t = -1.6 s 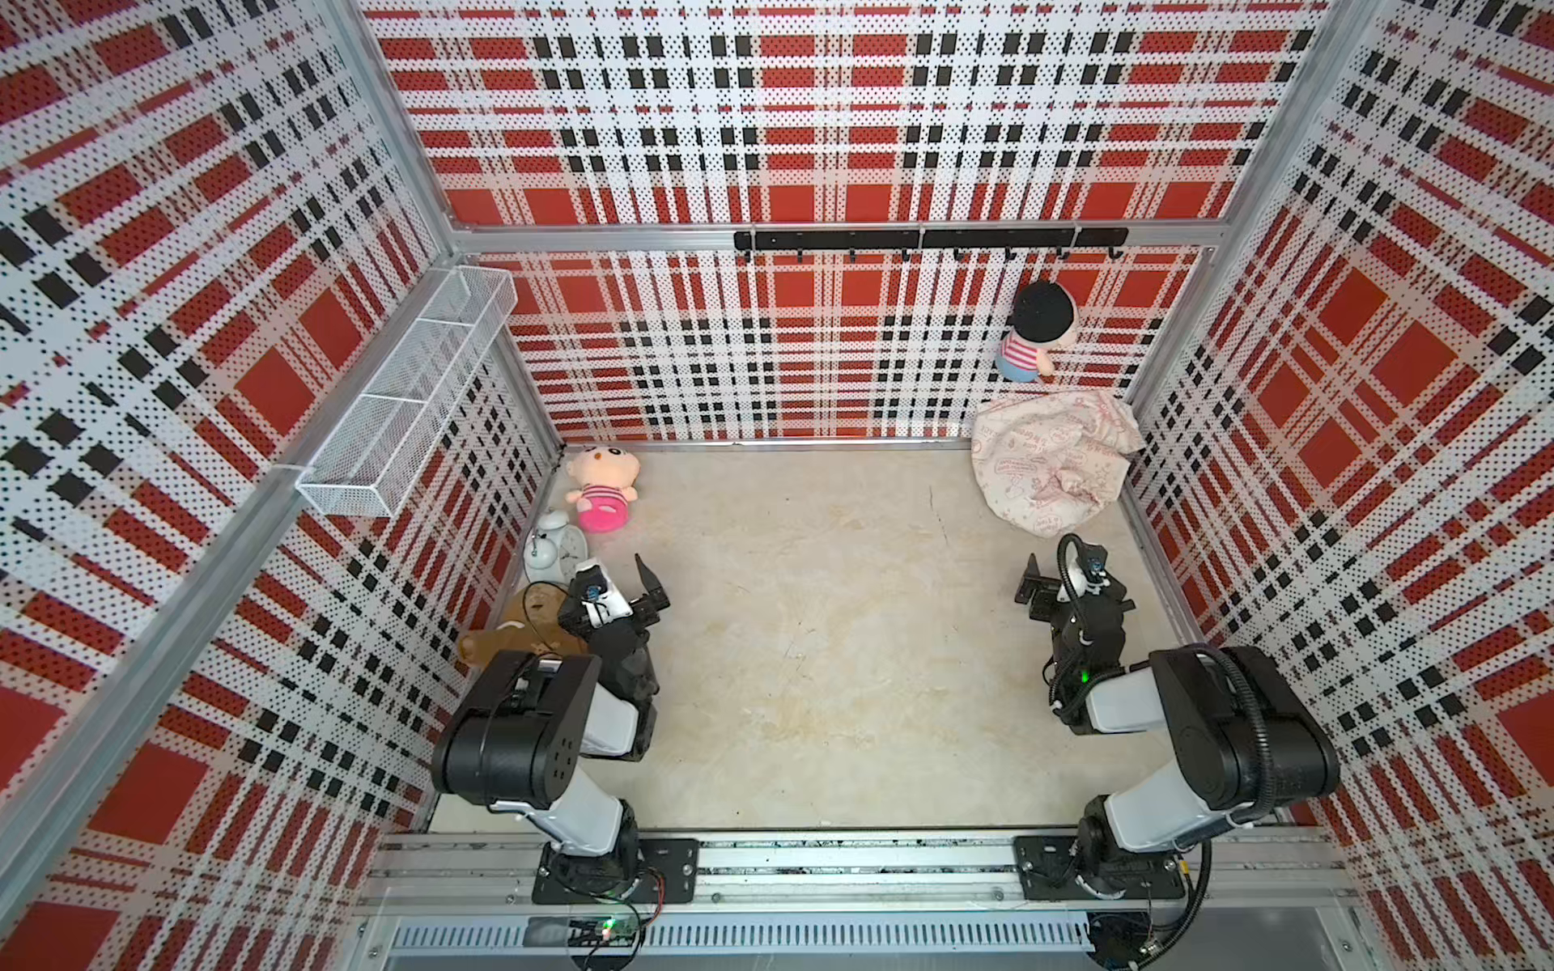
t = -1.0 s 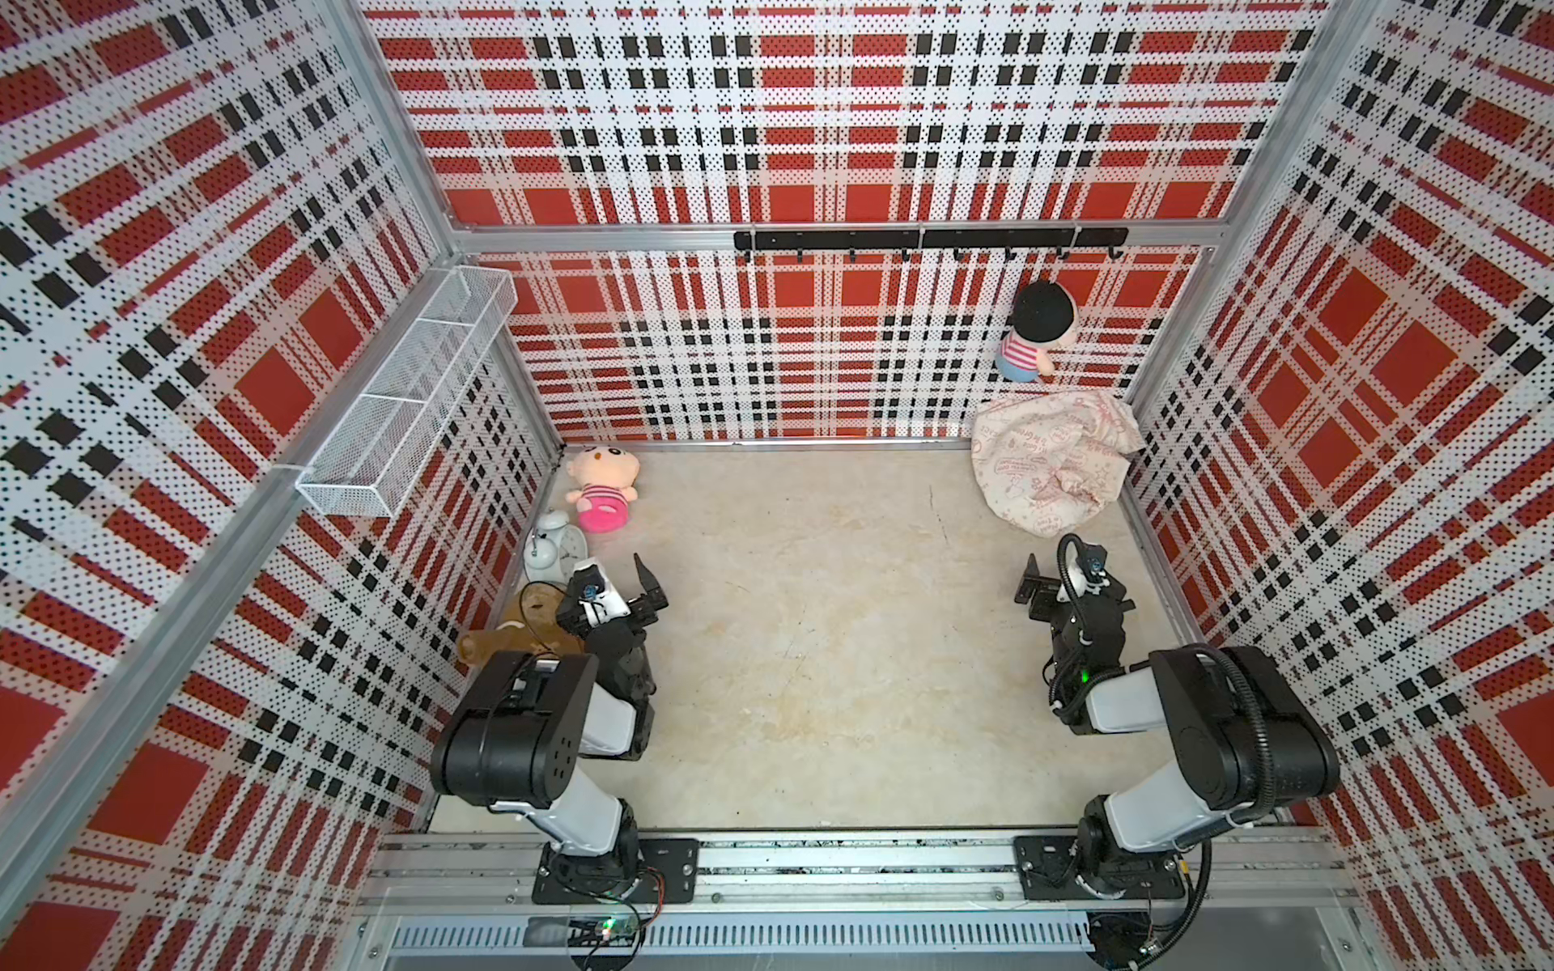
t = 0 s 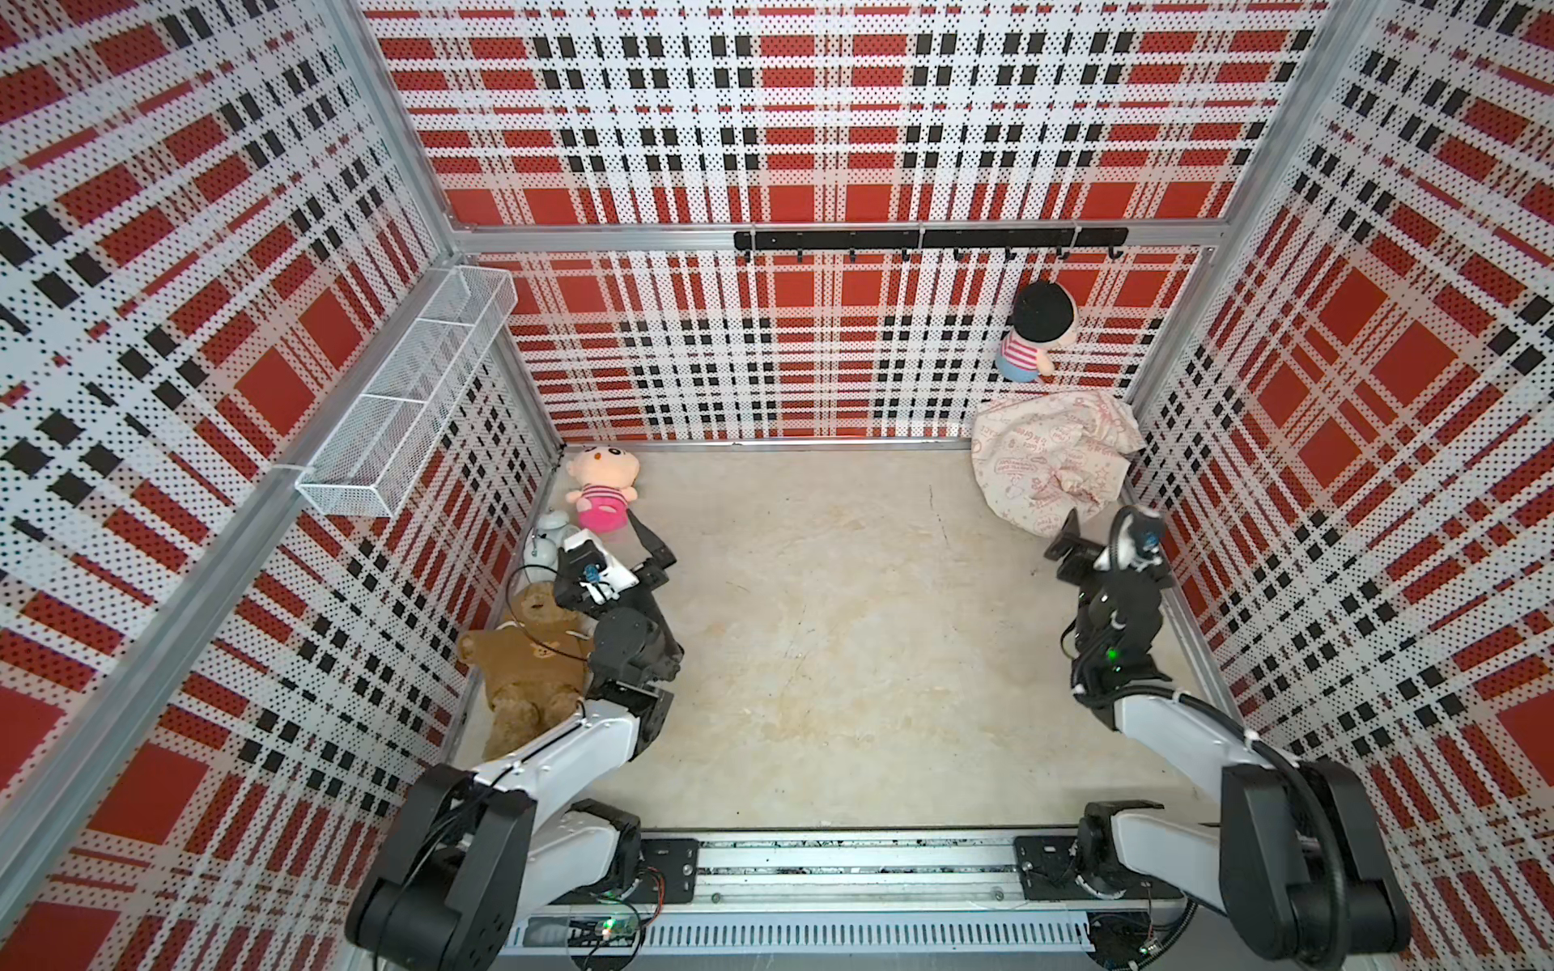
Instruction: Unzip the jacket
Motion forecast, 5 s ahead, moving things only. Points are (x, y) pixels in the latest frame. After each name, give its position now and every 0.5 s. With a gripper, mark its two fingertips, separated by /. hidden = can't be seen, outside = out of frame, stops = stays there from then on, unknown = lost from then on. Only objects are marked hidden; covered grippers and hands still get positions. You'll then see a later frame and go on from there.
pink patterned hooded jacket: (1051, 456) (1051, 456) (1051, 456) (1046, 467) (1003, 516) (906, 558) (906, 558) (906, 554) (908, 534) (905, 511) (896, 511)
robot's left gripper: (565, 547)/(629, 512) (621, 514)/(685, 493) (740, 538)/(801, 551) (784, 546)/(841, 566) (777, 534)/(836, 549) (708, 536)/(771, 545) (790, 572)/(845, 590) (837, 598)/(877, 603) (857, 561)/(860, 561) (825, 432)/(827, 433) (788, 431)/(824, 438)
robot's right gripper: (1078, 508)/(1144, 532) (1084, 463)/(1115, 499) (1044, 446)/(1080, 474) (1028, 468)/(1036, 471) (948, 491)/(950, 491) (893, 505)/(956, 496) (982, 558)/(1039, 571) (952, 570)/(993, 579) (993, 488)/(995, 489) (1090, 398)/(1094, 398) (1029, 461)/(1050, 459)

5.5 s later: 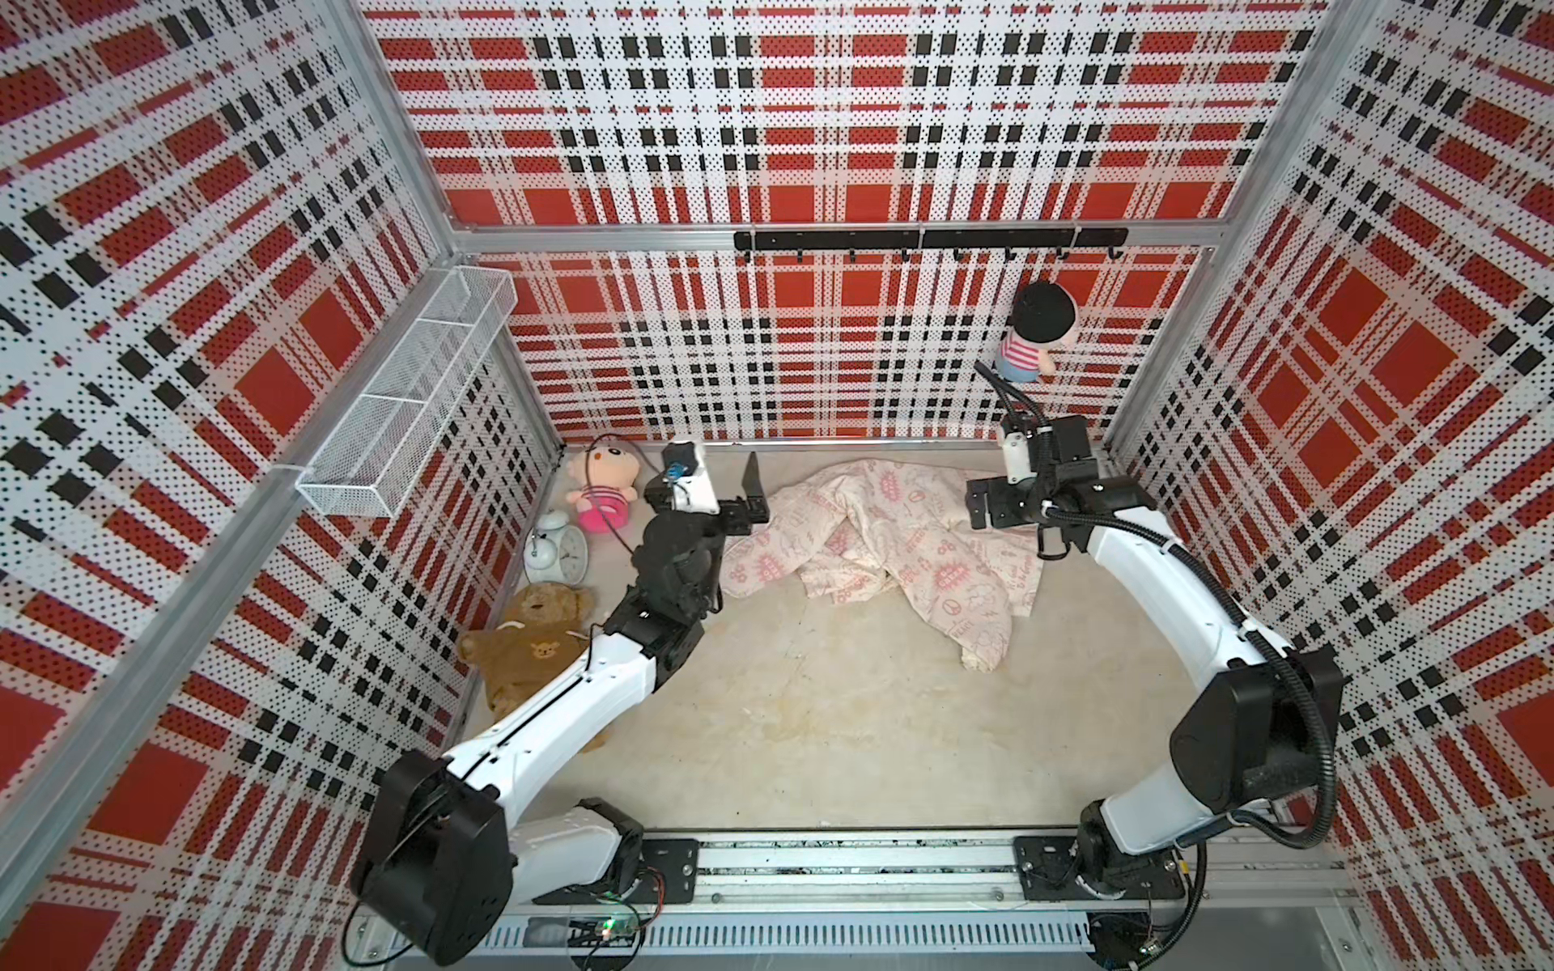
pink patterned hooded jacket: (906, 541) (906, 541) (906, 541) (905, 540) (885, 529) (805, 505) (836, 450) (903, 598) (918, 602) stops
robot's left gripper: (688, 462)/(756, 459) (709, 581)/(747, 543) (745, 590)/(764, 553) (741, 540)/(742, 536) (700, 469)/(701, 468) (592, 358)/(594, 357) (592, 156)/(595, 155) (821, 427)/(841, 425) (734, 412)/(793, 403) (676, 578)/(725, 551) (683, 622)/(715, 583)
robot's right gripper: (966, 502)/(1026, 493) (917, 568)/(968, 551) (898, 598)/(945, 575) (911, 593)/(924, 586) (936, 562)/(938, 561) (1017, 449)/(1019, 448) (1066, 379)/(1069, 378) (1078, 527)/(1081, 526) (1061, 537)/(1121, 533) (949, 578)/(1001, 569) (847, 648)/(892, 629)

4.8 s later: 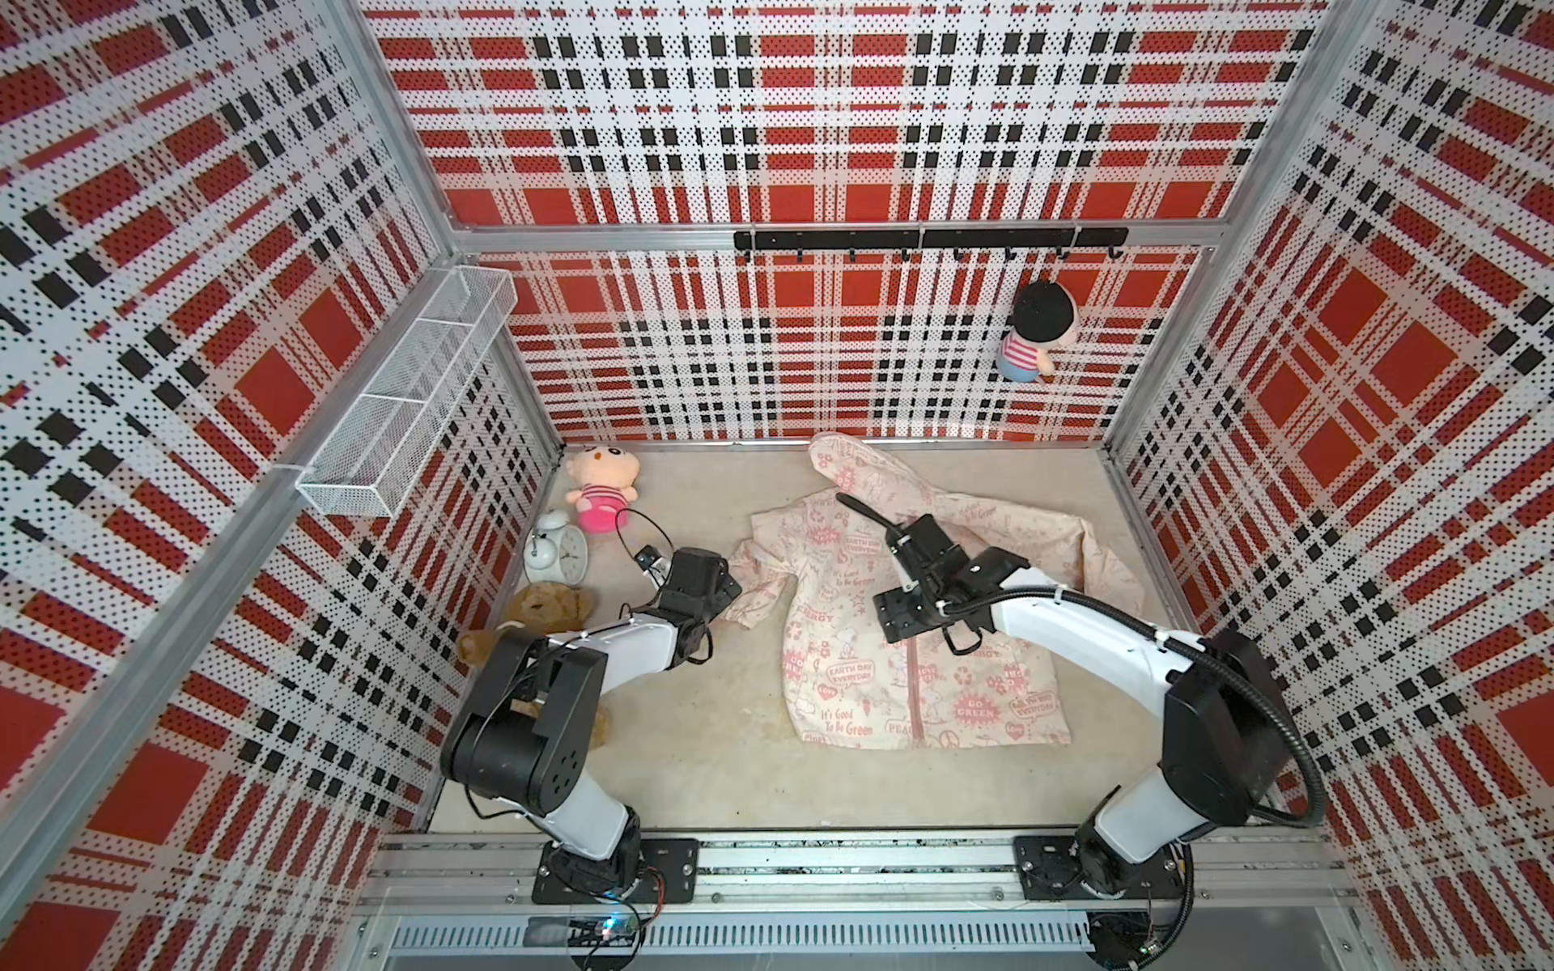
robot's left gripper: (679, 614)/(719, 577) (705, 618)/(721, 589) (733, 603)/(734, 600) (692, 498)/(693, 497) (566, 504)/(625, 486) (583, 521)/(625, 497) (660, 552)/(674, 542) (681, 587)/(724, 563) (753, 689)/(797, 666) (779, 719)/(810, 687) (808, 706)/(810, 704)
robot's right gripper: (880, 620)/(926, 604) (834, 645)/(876, 628) (847, 639)/(870, 630) (865, 631)/(883, 624) (851, 643)/(891, 628) (845, 650)/(887, 635) (826, 699)/(848, 689) (818, 675)/(869, 656) (1009, 655)/(1067, 678) (1028, 680)/(1081, 719) (1044, 697)/(1048, 700)

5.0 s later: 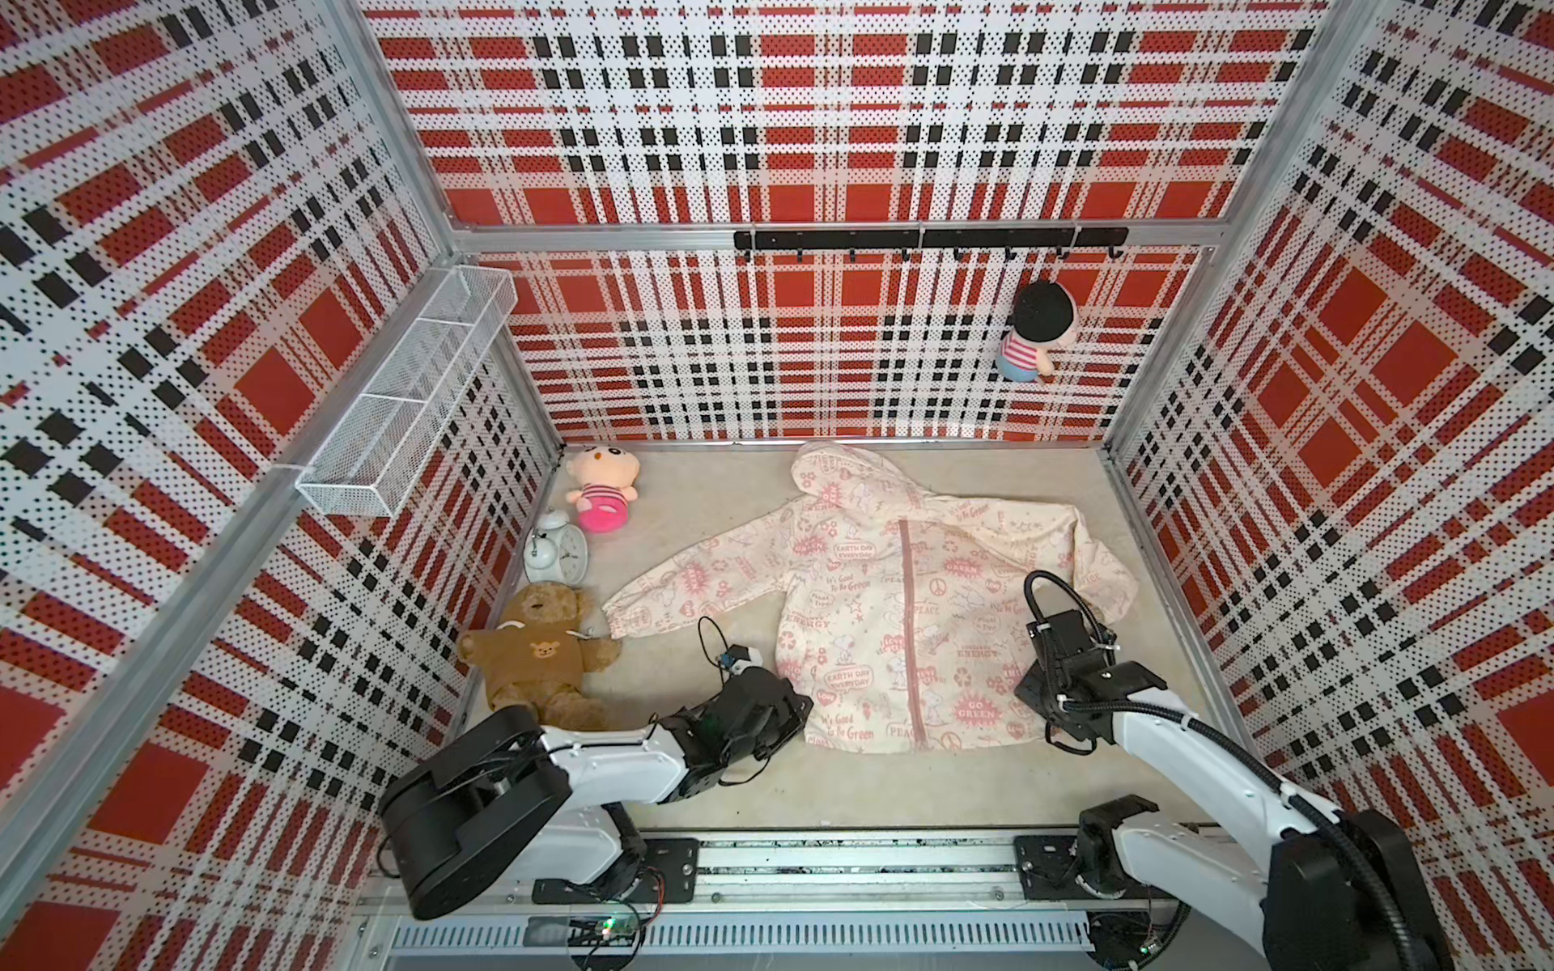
pink patterned hooded jacket: (908, 607) (885, 596) (885, 604) (886, 607) (886, 607) (872, 617) stops
robot's left gripper: (808, 702)/(809, 701) (776, 656)/(778, 656) (703, 644)/(752, 638) (719, 629)/(756, 622) (765, 680)/(789, 676) (752, 702)/(753, 701) (685, 606)/(724, 583) (727, 562)/(762, 545) (766, 570)/(799, 556) (766, 594)/(796, 580) (764, 571)/(795, 556)
robot's right gripper: (1045, 696)/(1047, 697) (1033, 666)/(1035, 667) (1013, 669)/(1043, 682) (1018, 607)/(1062, 625) (1001, 657)/(1010, 660) (955, 675)/(965, 678) (968, 580)/(1026, 600) (1039, 607)/(1103, 617) (1060, 640)/(1081, 640) (1119, 570)/(1122, 569) (1169, 577)/(1221, 582)

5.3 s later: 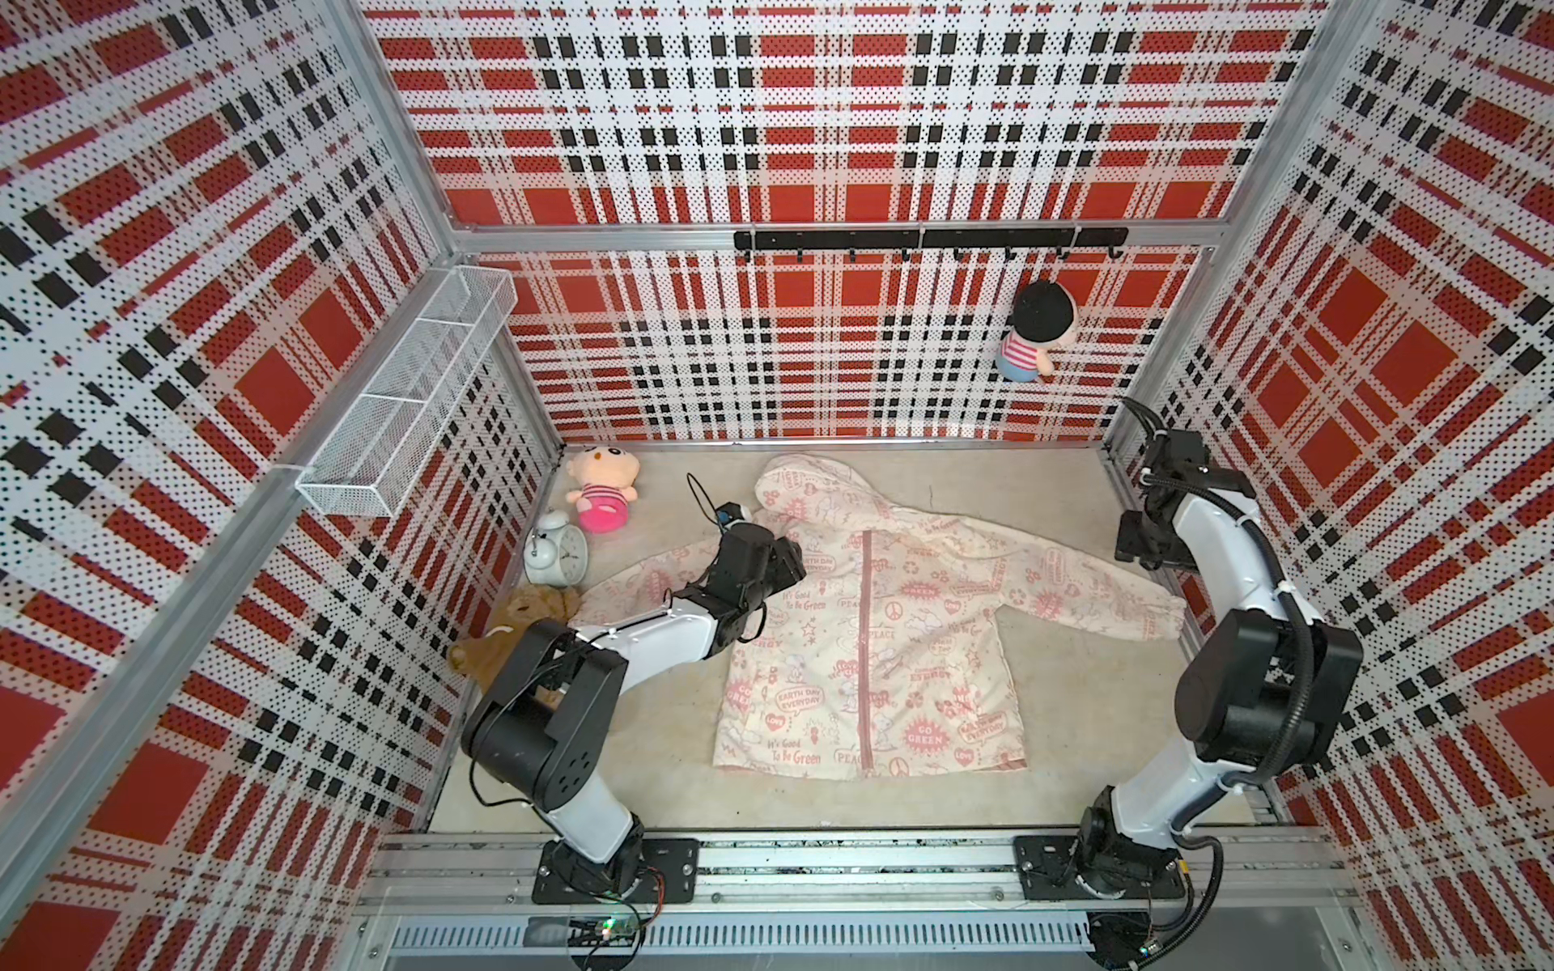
pink patterned hooded jacket: (869, 624) (869, 624) (869, 630) (869, 638) (872, 668) (872, 668) (872, 668) (872, 667) (873, 659) stops
robot's left gripper: (766, 562)/(797, 548) (771, 535)/(801, 520) (751, 564)/(786, 547) (756, 582)/(764, 578) (730, 607)/(762, 593) (677, 555)/(720, 529) (657, 590)/(708, 559) (651, 590)/(702, 559) (659, 590)/(712, 563) (678, 564)/(734, 549) (758, 513)/(811, 524)
robot's right gripper: (1131, 555)/(1179, 562) (938, 552)/(976, 549) (897, 582)/(928, 576) (902, 599)/(923, 596) (885, 609)/(924, 597) (826, 525)/(867, 494) (783, 551)/(816, 514) (808, 536)/(810, 534) (869, 458)/(896, 435) (918, 457)/(965, 440) (911, 489)/(944, 483)

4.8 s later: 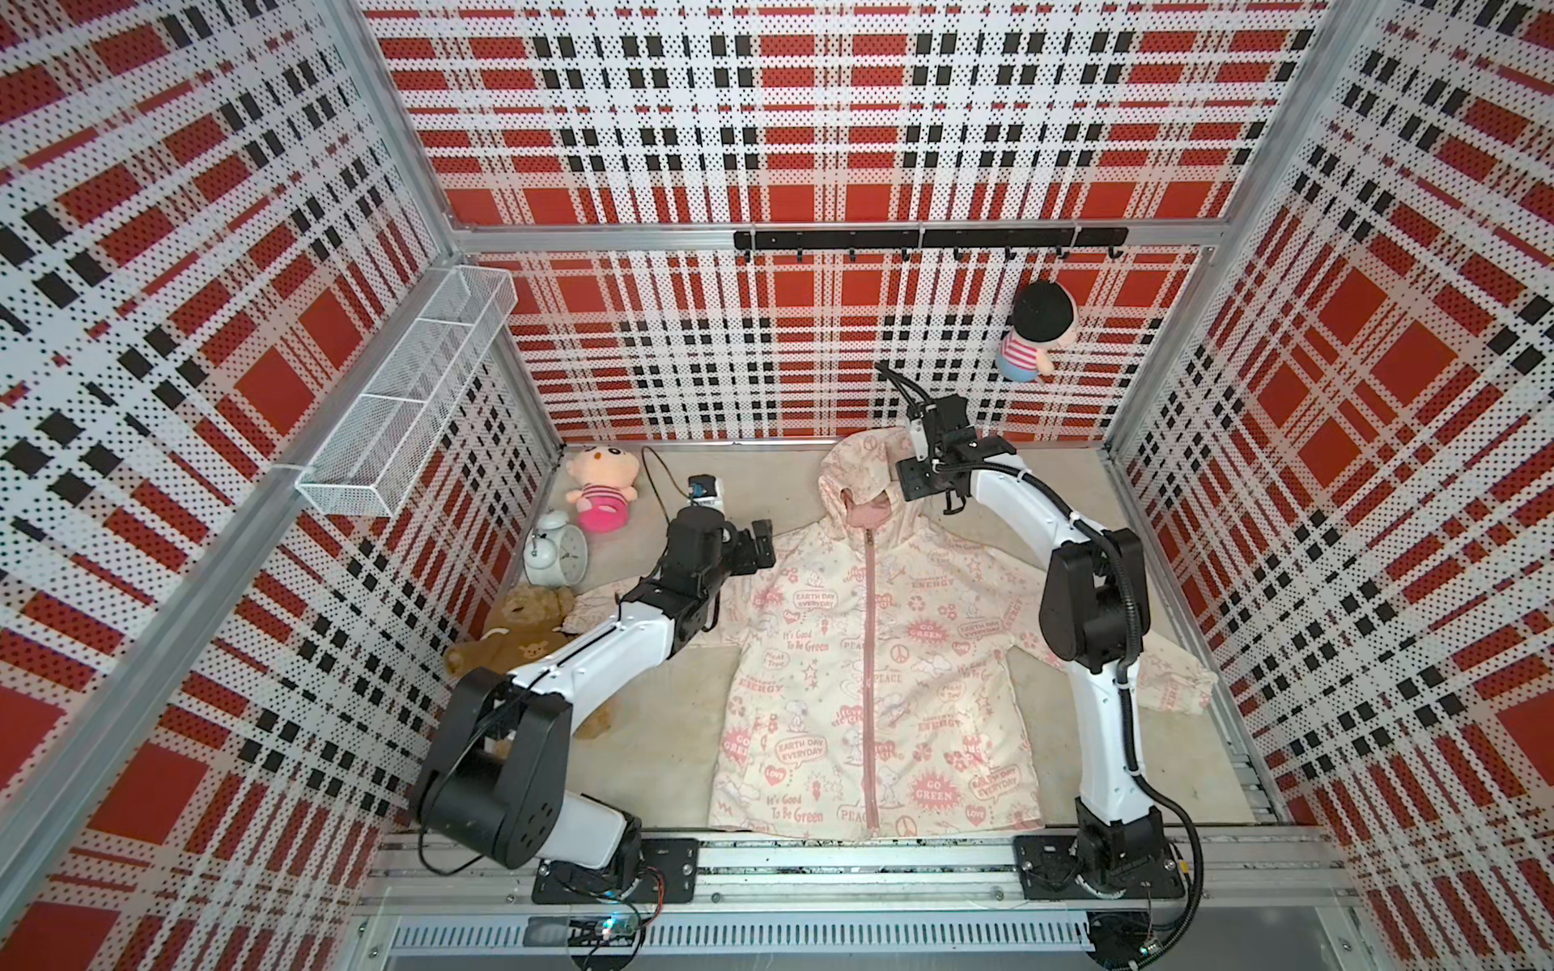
robot's left gripper: (715, 531)/(771, 526) (833, 489)/(862, 522) (854, 518)/(875, 546) (851, 530)/(871, 552) (842, 517)/(860, 552) (851, 492)/(859, 528) (856, 521)/(858, 551) (868, 528)/(868, 545) (868, 535)/(868, 539) (859, 526)/(859, 527) (854, 518)/(854, 520)
robot's right gripper: (906, 479)/(940, 470) (921, 508)/(962, 501) (960, 523)/(1007, 519) (960, 536)/(1007, 532) (955, 545)/(1000, 542) (955, 550)/(998, 547) (956, 565)/(999, 561) (945, 572)/(988, 567) (940, 582)/(982, 577) (924, 558)/(966, 549) (925, 509)/(953, 473)

